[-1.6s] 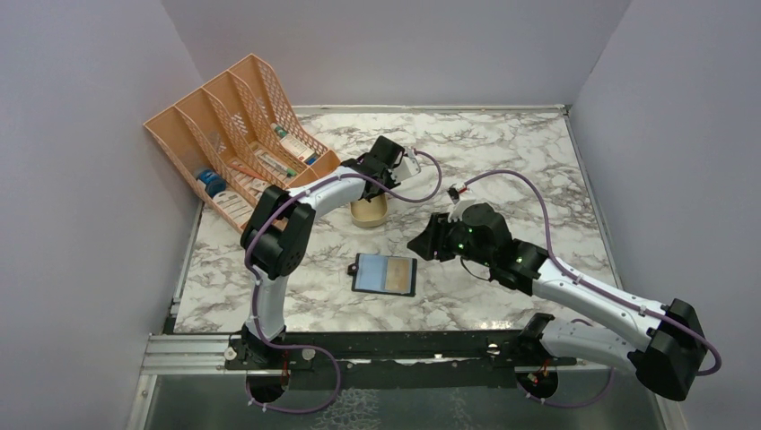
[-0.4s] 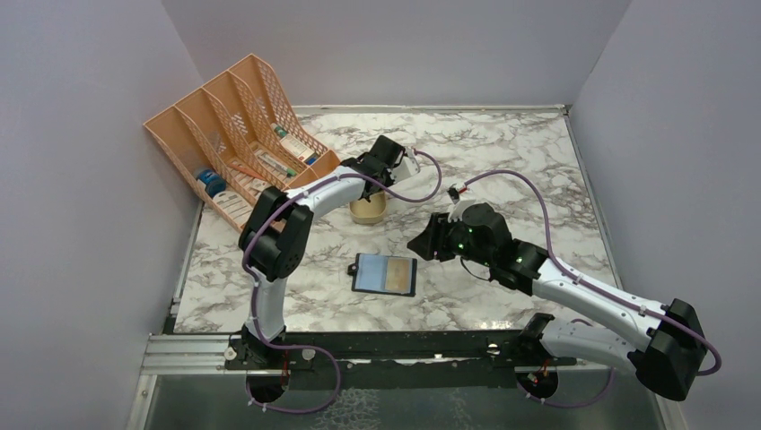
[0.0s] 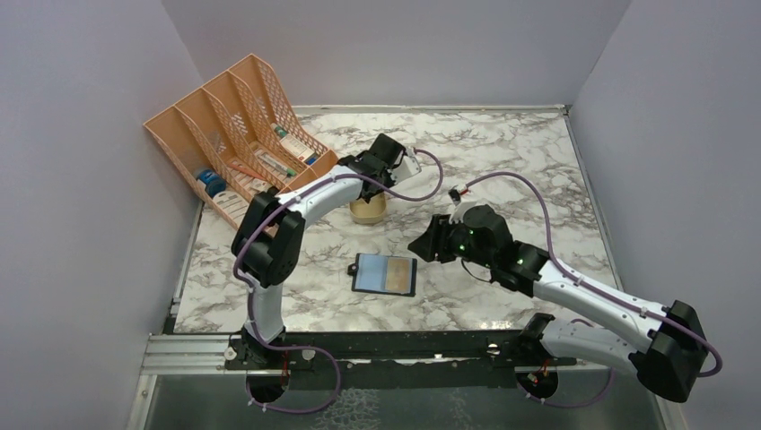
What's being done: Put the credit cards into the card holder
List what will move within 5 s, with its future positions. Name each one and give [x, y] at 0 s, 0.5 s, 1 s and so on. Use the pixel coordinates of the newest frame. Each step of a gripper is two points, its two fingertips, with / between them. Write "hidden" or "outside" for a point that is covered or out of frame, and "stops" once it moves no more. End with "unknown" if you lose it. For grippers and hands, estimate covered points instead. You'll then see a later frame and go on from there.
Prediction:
gold credit card: hidden hidden [379, 216] [380, 241] [379, 267] [377, 276] stops
robot's left gripper: [363, 185]/[363, 185] [369, 177]/[369, 177] [374, 214]/[374, 214] [380, 242]/[380, 242] [375, 263]/[375, 263] [373, 272]/[373, 272] stops
robot's right gripper: [410, 245]/[421, 243] [410, 247]/[420, 246] [412, 260]/[420, 260] [411, 271]/[419, 272] [405, 269]/[414, 270] [410, 273]/[417, 273] stops

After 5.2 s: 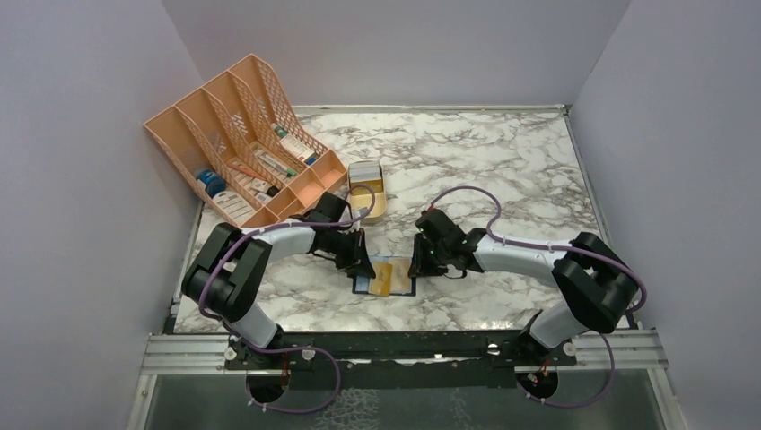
gold credit card: [380, 280] [380, 281] [379, 281] [381, 279] [383, 275] [388, 274] [390, 275] [390, 276] [394, 276] [398, 277] [403, 276]
robot's left gripper: [375, 275]/[375, 275] [373, 278]/[373, 278] [373, 278]/[373, 278] [375, 272]/[375, 272] [377, 270]/[377, 270] [382, 271]/[382, 271] [377, 261]/[384, 260] [376, 267]/[386, 265] [386, 271]/[395, 269] [391, 273]/[399, 271] [395, 270]/[404, 268]

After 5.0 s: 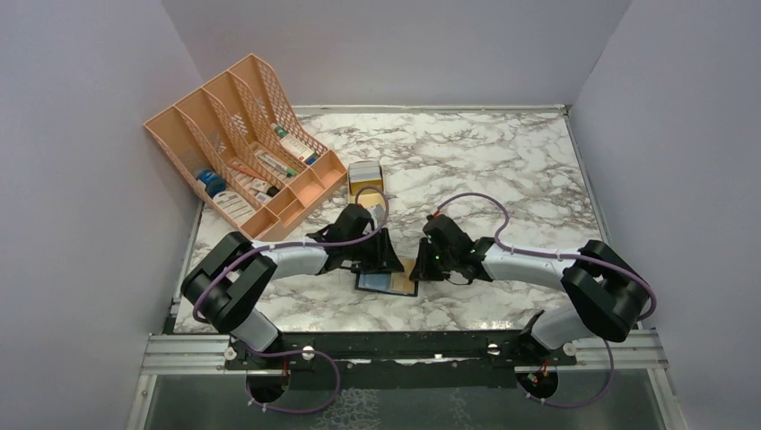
robot's left gripper: [395, 271]/[404, 269] [394, 272]/[404, 270] [378, 210]/[393, 216] [364, 170]/[379, 185] [361, 171]/[371, 188] [360, 172]/[369, 189] [360, 170]/[366, 184] [360, 169]/[364, 178] [362, 170]/[364, 175] [370, 167]/[370, 169] [368, 173]/[373, 188]
robot's right gripper: [412, 276]/[416, 276] [415, 273]/[419, 273] [413, 265]/[429, 266] [414, 260]/[432, 260] stops

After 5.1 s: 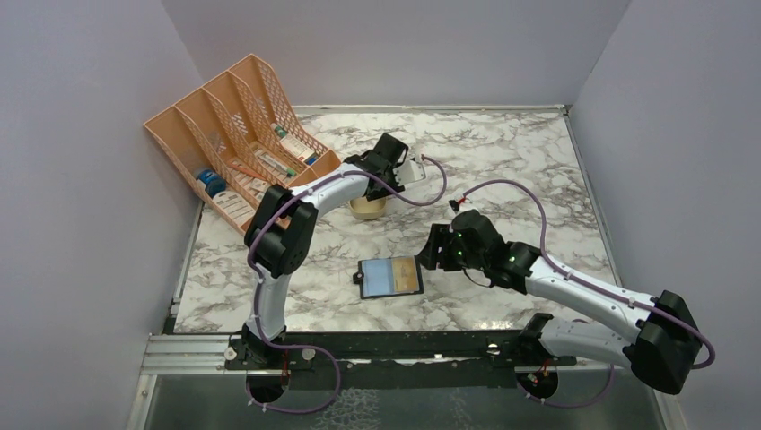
gold credit card: hidden hidden hidden hidden hidden hidden hidden [379, 171] [391, 218] [391, 252] [389, 259]
robot's left gripper: [367, 174]/[372, 189] [363, 164]/[368, 180] [362, 166]/[368, 182] [360, 165]/[364, 179] [360, 167]/[363, 175] [363, 173]/[363, 174] [366, 174]/[366, 174] [377, 172]/[377, 172] [385, 218]/[385, 218] [384, 249]/[384, 249] [382, 257]/[382, 257]
robot's right gripper: [418, 257]/[435, 257] [418, 257]/[435, 257] [418, 257]/[435, 257] [418, 257]/[435, 257] [418, 257]/[435, 257] [418, 257]/[435, 257] [417, 257]/[434, 257] [414, 250]/[427, 250] [407, 247]/[417, 247] [402, 245]/[409, 245] [399, 250]/[400, 250]

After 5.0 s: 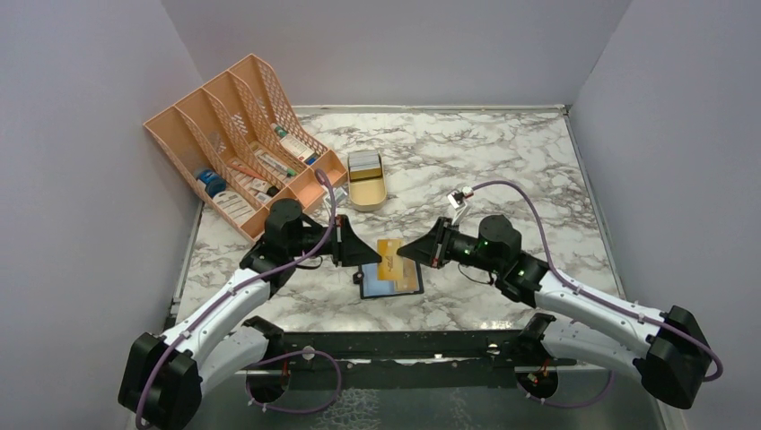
gold credit card: [389, 259] [392, 255] [393, 259] [394, 263] [395, 265] [396, 266] [394, 268] [397, 270] [398, 268] [397, 273] [397, 276]
robot's left gripper: [382, 257]/[382, 257] [364, 248]/[377, 251] [349, 264]/[365, 262] [351, 271]/[363, 269] [353, 272]/[360, 271] [355, 273]/[357, 273] [356, 272]/[358, 272] [359, 269]/[361, 269] stops
robot's right gripper: [399, 250]/[400, 250] [401, 248]/[401, 248] [398, 259]/[399, 259] [398, 260]/[399, 260] [403, 255]/[404, 255] [402, 256]/[403, 257] [401, 258]/[402, 258] [405, 262]/[406, 262] [405, 260]/[406, 260] [403, 264]/[404, 264] [403, 268]/[404, 268]

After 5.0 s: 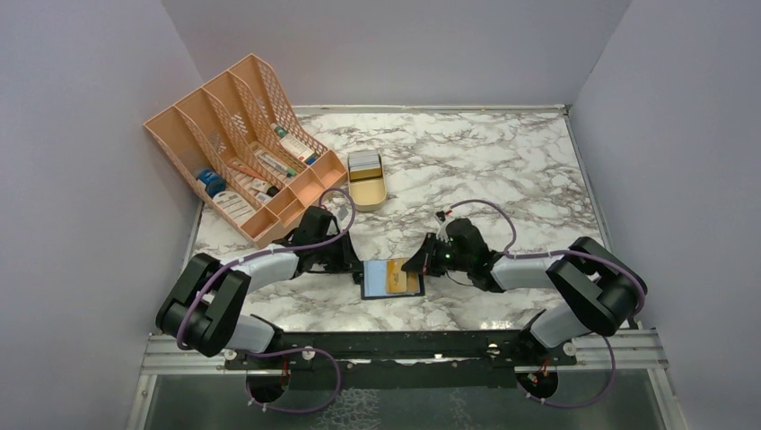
gold credit card: [397, 276] [396, 278] [392, 280] [392, 281] [391, 282] [386, 285] [381, 286] [377, 286] stops
robot's left gripper: [361, 268]/[363, 267] [361, 268]/[363, 268] [361, 268]/[363, 267] [357, 270]/[361, 269] [352, 274]/[358, 273] [353, 276]/[359, 274] [357, 276]/[359, 275] [357, 276]/[359, 275] [360, 269]/[363, 268] [362, 253]/[371, 251] [361, 273]/[372, 270]
robot's right gripper: [403, 268]/[404, 268] [404, 270]/[405, 270] [397, 271]/[399, 272] [399, 271]/[409, 273] [397, 274]/[408, 277] [388, 277]/[399, 280] [381, 279]/[392, 281] [376, 282]/[384, 283] [381, 282]/[387, 283] stops

